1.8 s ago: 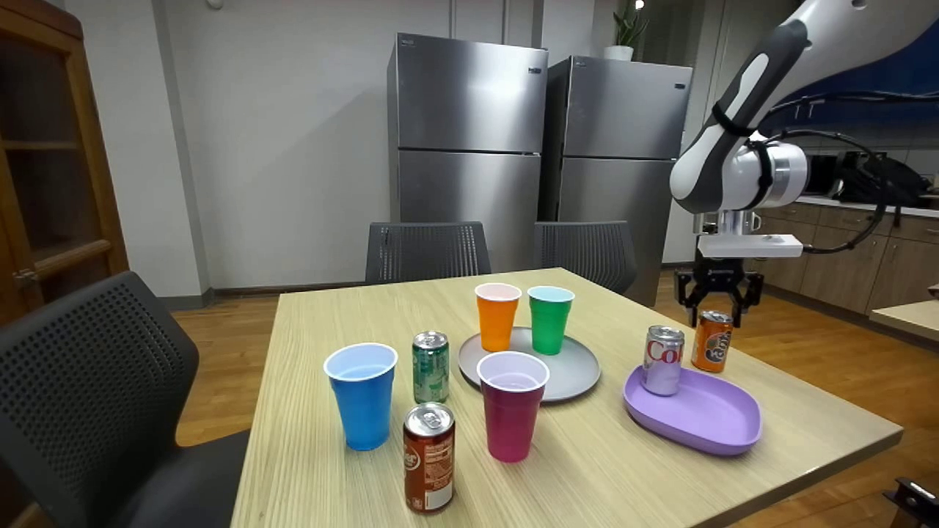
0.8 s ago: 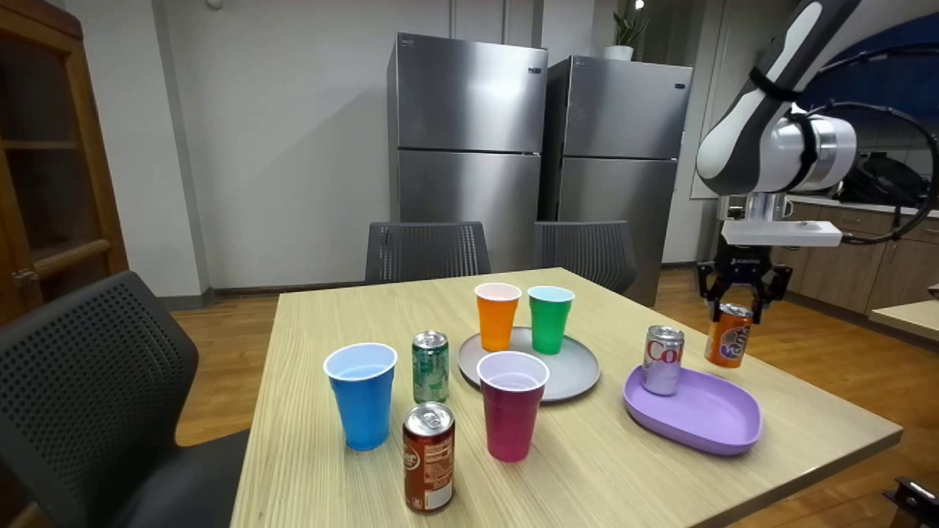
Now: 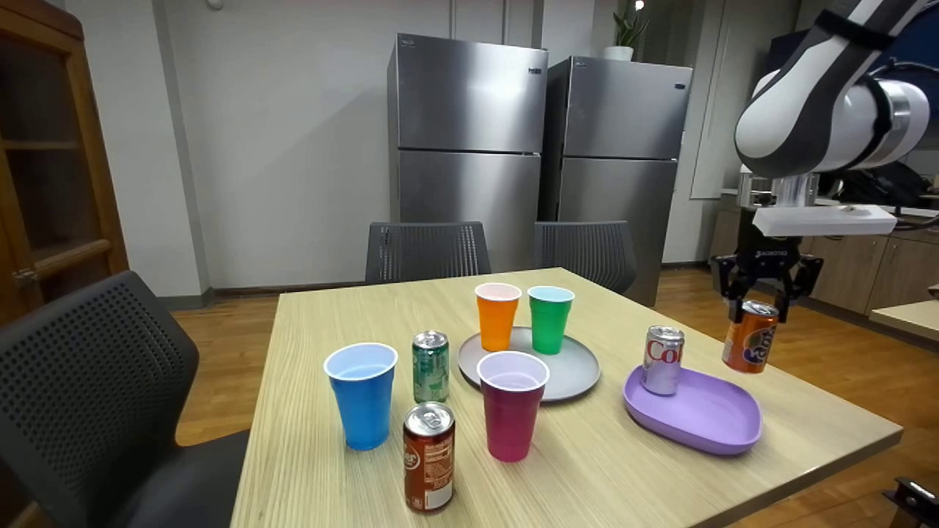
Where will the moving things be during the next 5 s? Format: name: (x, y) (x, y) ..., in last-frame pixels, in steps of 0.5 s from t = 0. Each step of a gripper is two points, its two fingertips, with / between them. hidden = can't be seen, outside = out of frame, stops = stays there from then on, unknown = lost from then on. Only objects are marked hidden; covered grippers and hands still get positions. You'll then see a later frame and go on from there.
orange Fanta can: (750, 337) (732, 341) (724, 356) (720, 368) (713, 371) stops
gripper: (777, 320)/(738, 322) (758, 324)/(721, 327) (748, 340)/(712, 343) (744, 348)/(708, 352) (736, 354)/(701, 358) (737, 343)/(688, 349) (735, 324)/(684, 330) (738, 307)/(686, 314) (711, 296)/(658, 305) (661, 294)/(610, 305) (621, 308)/(570, 321)

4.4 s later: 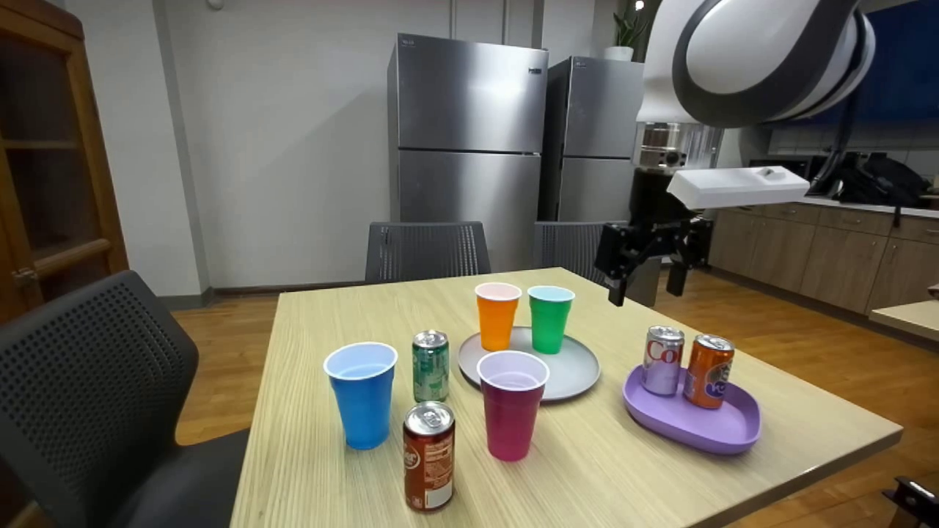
magenta plastic cup: (511, 405) (511, 405) (511, 405) (511, 405) (511, 405) (516, 388) (521, 372) (525, 355) (525, 340) (519, 329) (512, 333)
gripper: (670, 293)/(619, 304) (629, 303)/(578, 315) (589, 332)/(539, 346) (563, 360)/(513, 377) (549, 373)/(526, 382) (538, 373)/(535, 374) (544, 357)/(541, 358) (551, 333)/(548, 333) (553, 321)/(550, 322) (548, 312)/(544, 312) (540, 319)/(537, 318)

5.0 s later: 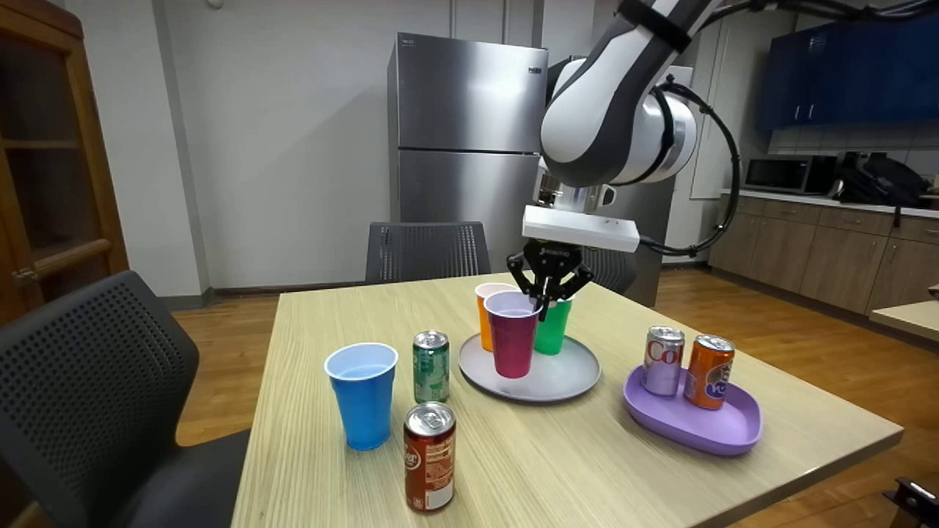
gripper: (540, 319)/(537, 318) (529, 323)/(526, 322) (524, 328)/(521, 327) (534, 328)/(510, 324) (544, 313)/(493, 306) (541, 280)/(489, 272) (526, 258)/(471, 252) (505, 268)/(445, 264) (497, 279)/(437, 278) (498, 280)/(437, 279) (493, 285)/(434, 287)

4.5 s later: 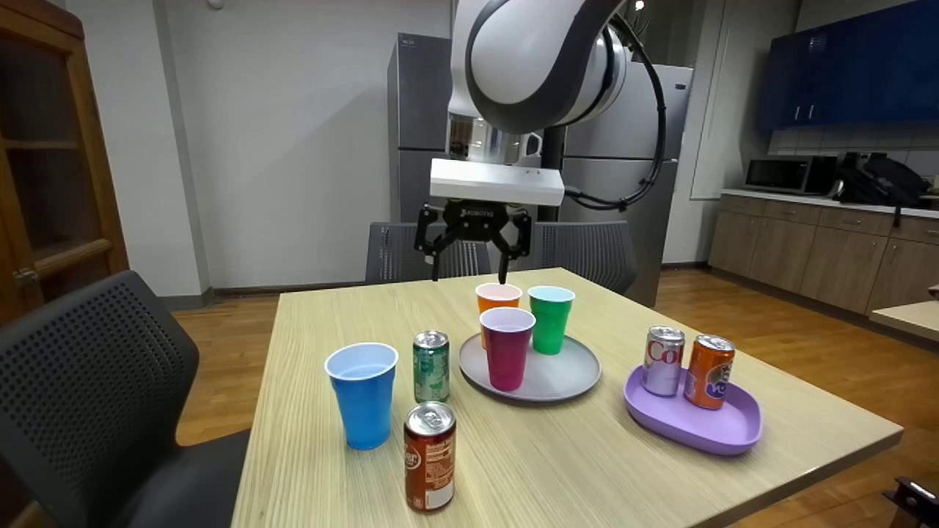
green soda can: (430, 367) (430, 367) (430, 367) (430, 367) (430, 367) (430, 367) (430, 367) (430, 367) (434, 364) (441, 360) (449, 355)
gripper: (498, 280)/(437, 279) (492, 286)/(433, 288) (474, 303)/(418, 307) (461, 316)/(408, 323) (453, 329)/(400, 337) (457, 337)/(405, 346) (458, 341)/(406, 351) (459, 342)/(407, 353) (451, 350)/(416, 358) (448, 343)/(413, 350) (458, 332)/(421, 339)

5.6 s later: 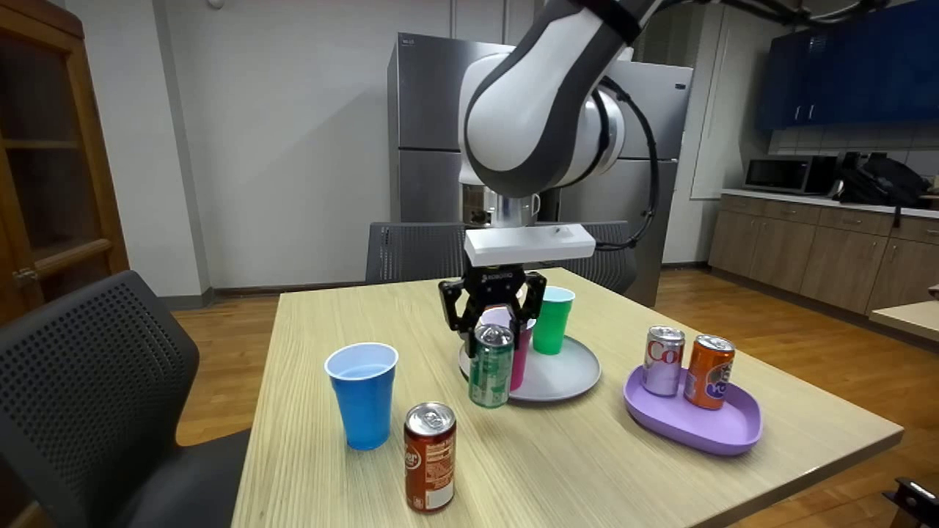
green soda can: (491, 365) (554, 381) (608, 381) (643, 375) (662, 368) (666, 367) (666, 367) (659, 370) (651, 374) stops
gripper: (511, 347)/(472, 355) (575, 362)/(535, 369) (632, 364)/(590, 367) (665, 360)/(622, 359) (687, 356)/(643, 353) (691, 355)/(647, 351) (692, 357)/(648, 353) (681, 357)/(639, 352) (674, 362)/(633, 357) (673, 363)/(627, 358) (674, 350)/(613, 343)

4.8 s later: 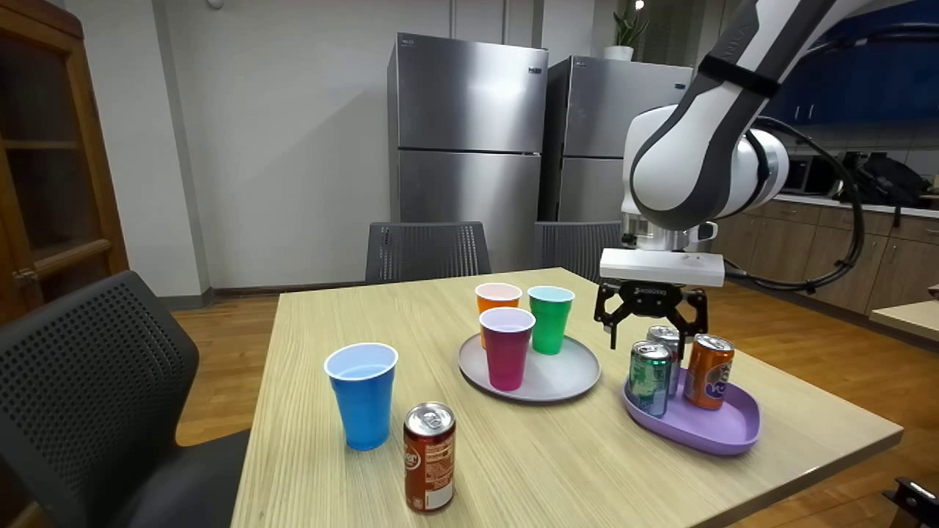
gripper: (678, 355)/(616, 348) (668, 342)/(607, 336) (664, 332)/(600, 328) (638, 330)/(572, 329) (591, 327)/(524, 331) (529, 319)/(460, 328) (473, 336)/(405, 355) (451, 364)/(389, 396) (451, 392)/(394, 433) (454, 407)/(398, 452) (458, 416)/(403, 462)

